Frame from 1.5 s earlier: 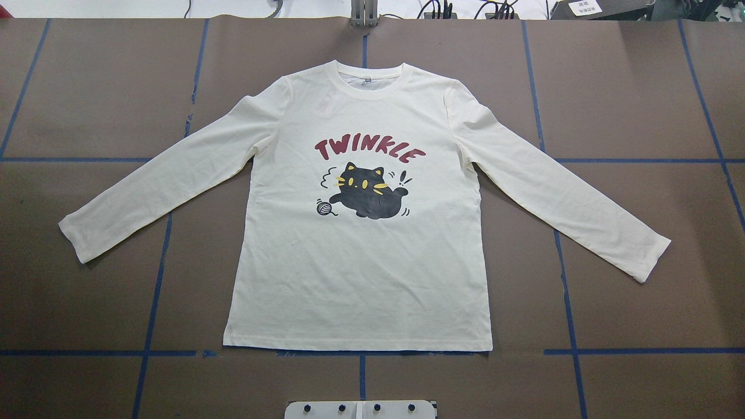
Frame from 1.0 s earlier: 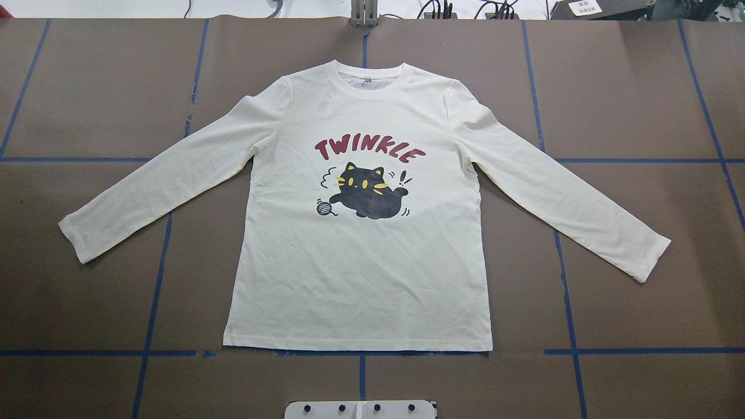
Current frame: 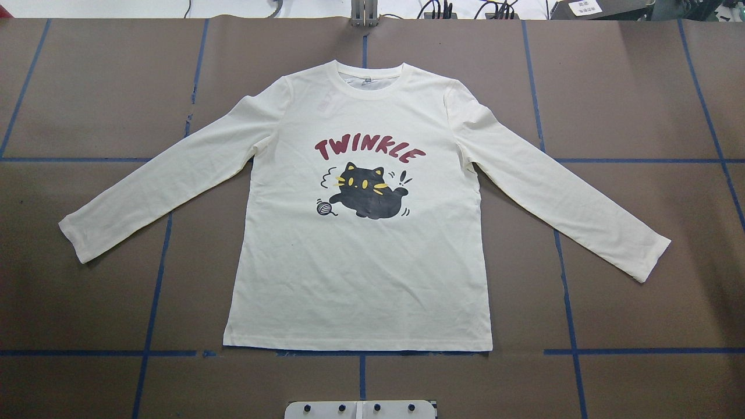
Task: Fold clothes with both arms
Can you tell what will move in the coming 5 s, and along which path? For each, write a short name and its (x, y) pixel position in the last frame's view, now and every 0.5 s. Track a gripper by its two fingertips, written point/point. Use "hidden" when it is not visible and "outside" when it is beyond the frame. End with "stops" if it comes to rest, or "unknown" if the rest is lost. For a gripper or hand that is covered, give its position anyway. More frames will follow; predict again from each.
robot's right gripper: outside (696, 173)/(734, 171) (655, 222)/(688, 221) (653, 234)/(679, 232) (658, 235)/(668, 234) (659, 237)/(665, 237) (657, 238)/(674, 237) (661, 240)/(670, 239) (662, 240)/(667, 240) (654, 232)/(655, 232) (622, 180)/(622, 180)

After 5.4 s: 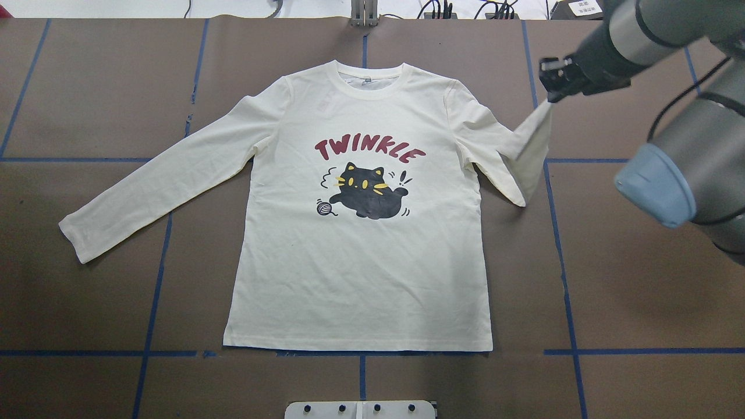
robot's left gripper: outside outside outside outside outside outside outside/(3, 109) (31, 163)/(57, 193) (61, 218)/(85, 250) (69, 234)/(91, 267) (76, 243)/(90, 265)
robot's right gripper: (550, 98)/(550, 98) (440, 10)/(440, 10) (315, 77)/(315, 77) (263, 86)/(265, 86) (227, 72)/(265, 82) (283, 44)/(333, 57) (445, 37)/(495, 38) (591, 54)/(637, 44) (643, 79)/(689, 66) (650, 87)/(696, 74) (654, 90)/(700, 76)

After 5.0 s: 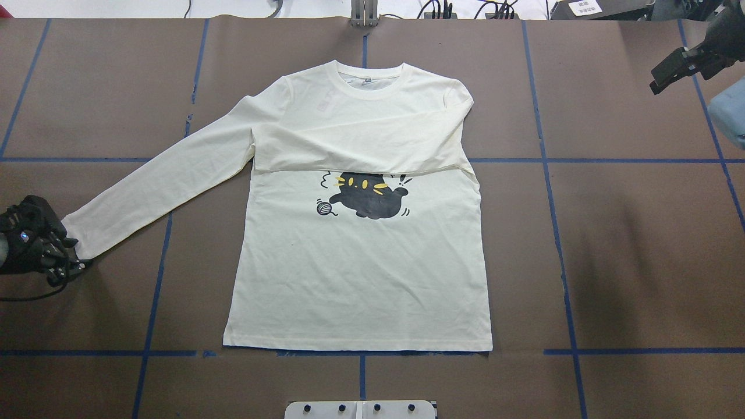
white long-sleeve shirt with cat print: (340, 208) (342, 208) (345, 208) (354, 209) (362, 210) stops
robot's left gripper: (76, 243)/(90, 265) (84, 247)/(85, 248) (106, 197)/(107, 198) (190, 108)/(191, 109) (329, 64)/(330, 64) (417, 115)/(418, 116) (433, 139)/(434, 140) (456, 138)/(468, 140) (424, 117)/(469, 126) (311, 70)/(350, 90) (184, 31)/(218, 61)
robot's right gripper: (654, 90)/(700, 76) (654, 91)/(701, 77) (661, 100)/(707, 87) (663, 103)/(709, 90) (663, 102)/(709, 89) (662, 101)/(709, 89) (662, 102)/(709, 89) (661, 100)/(708, 88) (633, 90)/(679, 75) (555, 86)/(601, 74) (465, 114)/(512, 103)

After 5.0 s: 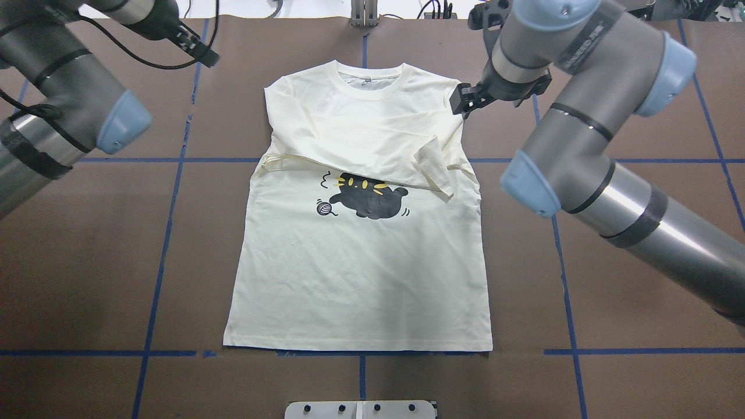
robot's left gripper: (184, 31)/(218, 61) (142, 26)/(174, 58) (138, 32)/(171, 63) (138, 36)/(170, 66) (138, 37)/(170, 67) (139, 38)/(171, 68) (140, 38)/(173, 68) (143, 38)/(176, 67) (147, 40)/(181, 67) (156, 100)/(196, 116) (198, 194)/(242, 197)
robot's right gripper: (465, 114)/(512, 103) (420, 147)/(457, 135) (409, 154)/(441, 141) (405, 153)/(433, 141) (408, 162)/(434, 148) (416, 161)/(436, 149) (427, 150)/(439, 141) (457, 133)/(468, 124) (451, 122)/(484, 98) (447, 146)/(493, 136) (452, 218)/(500, 224)

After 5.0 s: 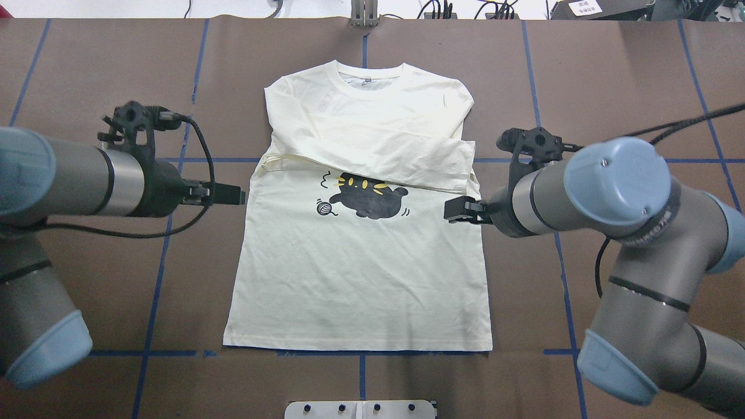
robot's left gripper: (198, 194)/(242, 197) (229, 288)/(271, 282) (235, 311)/(260, 307) (222, 319)/(247, 315) (222, 330)/(247, 327) (224, 332)/(246, 329) (225, 334)/(245, 331) (228, 336)/(243, 334) (238, 338)/(239, 338) (248, 338)/(249, 338) (257, 337)/(258, 337)
robot's right gripper: (452, 218)/(500, 224) (449, 271)/(492, 286) (451, 275)/(494, 291) (452, 275)/(494, 291) (452, 276)/(494, 292) (452, 276)/(494, 292) (452, 276)/(494, 292) (452, 276)/(494, 292) (453, 277)/(496, 292) (462, 292)/(501, 310) (469, 321)/(504, 337)

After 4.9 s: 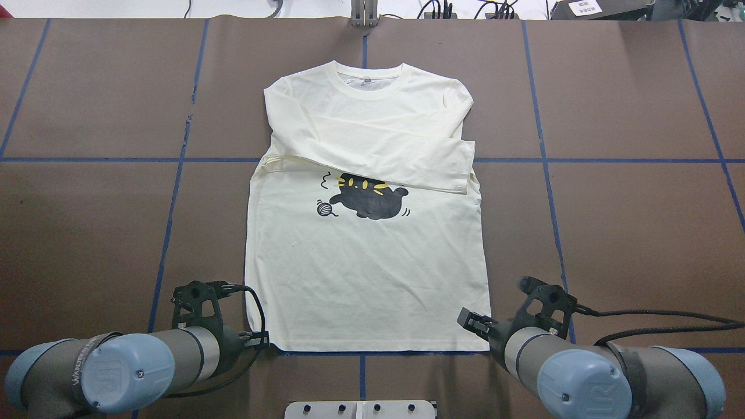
white long-sleeve shirt with cat print: (367, 211) (367, 211) (367, 211) (368, 216) (374, 239) (379, 262) (377, 249) (374, 216) (374, 206) stops
robot's left gripper: (256, 337)/(257, 337) (258, 337)/(259, 337) (258, 337)/(259, 337) (258, 337)/(260, 337) (261, 339)/(262, 339) (230, 350)/(232, 350) (229, 288)/(230, 288) (245, 190)/(246, 190) (257, 150)/(258, 151) (260, 146)/(261, 146) (265, 148)/(267, 148)
robot's right gripper: (468, 315)/(502, 331) (475, 330)/(508, 345) (480, 335)/(503, 344) (490, 338)/(491, 338) (496, 332)/(497, 332) (547, 350)/(548, 350) (529, 306)/(530, 307) (504, 208)/(506, 208) (504, 161)/(505, 162) (498, 159)/(499, 159) (495, 163)/(496, 163)

